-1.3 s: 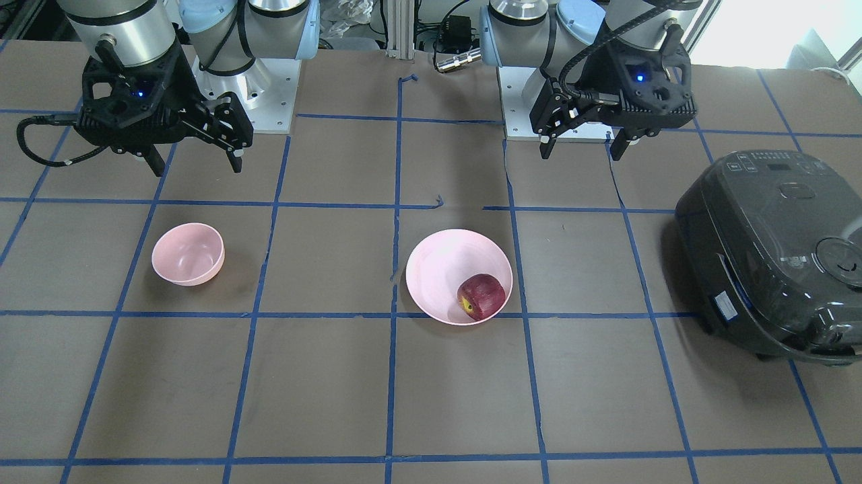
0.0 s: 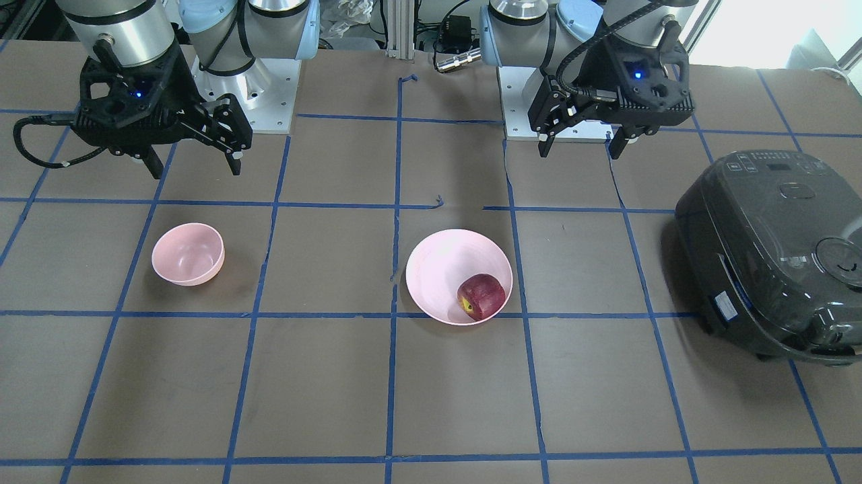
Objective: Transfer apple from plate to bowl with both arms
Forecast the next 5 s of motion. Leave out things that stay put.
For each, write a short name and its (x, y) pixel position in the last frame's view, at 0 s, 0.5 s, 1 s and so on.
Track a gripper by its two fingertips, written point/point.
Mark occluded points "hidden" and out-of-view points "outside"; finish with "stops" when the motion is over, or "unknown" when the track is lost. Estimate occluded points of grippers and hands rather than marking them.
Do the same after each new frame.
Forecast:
small pink bowl: (187, 254) (187, 254) (187, 254) (187, 254) (187, 254) (187, 254) (187, 254) (187, 254) (187, 254) (188, 254) (218, 255)
robot's left gripper: (608, 155)/(544, 154) (609, 154)/(545, 153) (613, 155)/(549, 155) (613, 155)/(549, 155) (613, 155)/(549, 155) (614, 156)/(550, 155) (619, 175)/(555, 175) (590, 236)/(534, 242) (531, 259)/(494, 285) (506, 277)/(474, 306) (497, 280)/(466, 308)
robot's right gripper: (235, 171)/(165, 174) (235, 171)/(165, 175) (235, 171)/(165, 175) (235, 171)/(164, 175) (235, 172)/(165, 175) (234, 172)/(164, 176) (192, 188)/(123, 186) (137, 232)/(79, 224) (169, 247)/(117, 251) (191, 254)/(144, 259) (184, 261)/(168, 262)

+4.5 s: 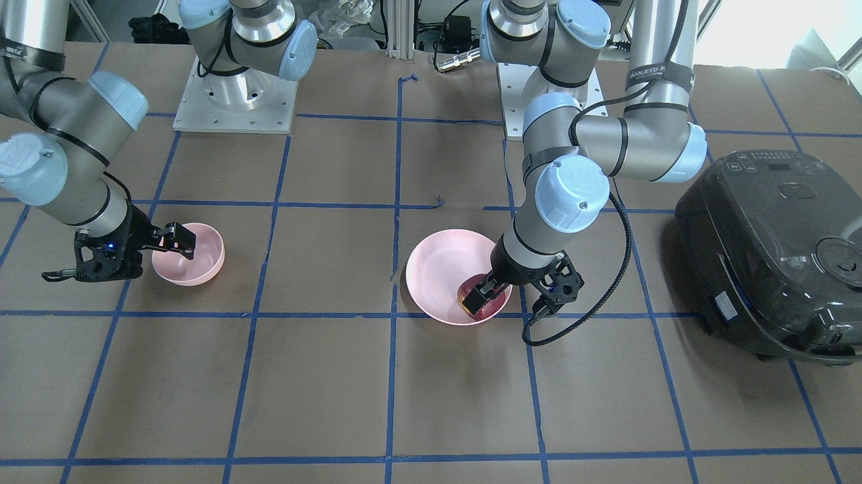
red apple: (481, 296) (479, 298) (477, 299) (470, 299) (420, 275) (370, 252) (330, 236) (322, 245) (323, 255) stops
small pink bowl: (187, 254) (217, 255) (246, 256) (274, 257) (291, 257) (308, 258) (322, 258) stops
robot's left gripper: (507, 277)/(474, 306) (497, 280)/(466, 308) (492, 285)/(467, 306) (481, 285)/(454, 304) (423, 263)/(397, 285) (371, 237)/(349, 264) (341, 219)/(321, 246) (334, 230)/(315, 257) (335, 233)/(312, 262) (357, 235)/(319, 265) (423, 176)/(369, 194)
robot's right gripper: (191, 254)/(143, 259) (185, 261)/(167, 262) (182, 262)/(179, 262) (256, 258)/(253, 257) (298, 257)/(295, 257) (296, 264)/(270, 264) (213, 267)/(155, 263) (159, 253)/(96, 245) (147, 213)/(79, 203) (179, 191)/(112, 187) (204, 186)/(135, 185)

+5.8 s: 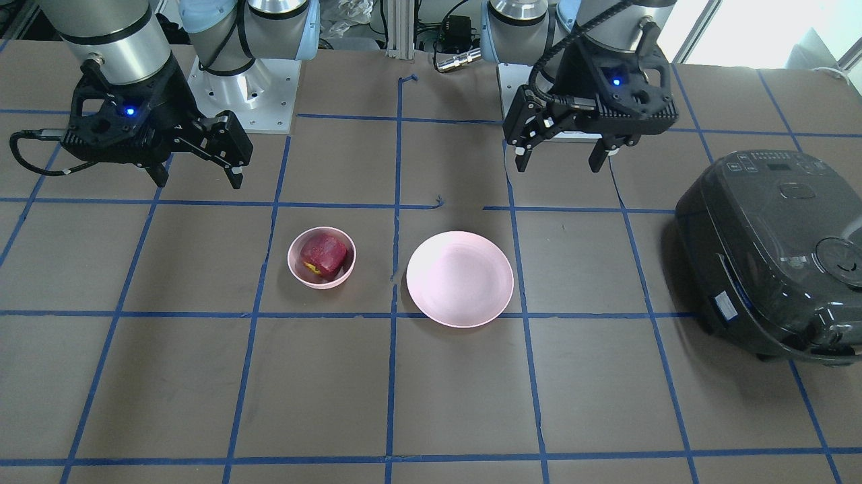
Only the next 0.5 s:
robot's left gripper: (586, 167)/(520, 168) (609, 189)/(542, 187)

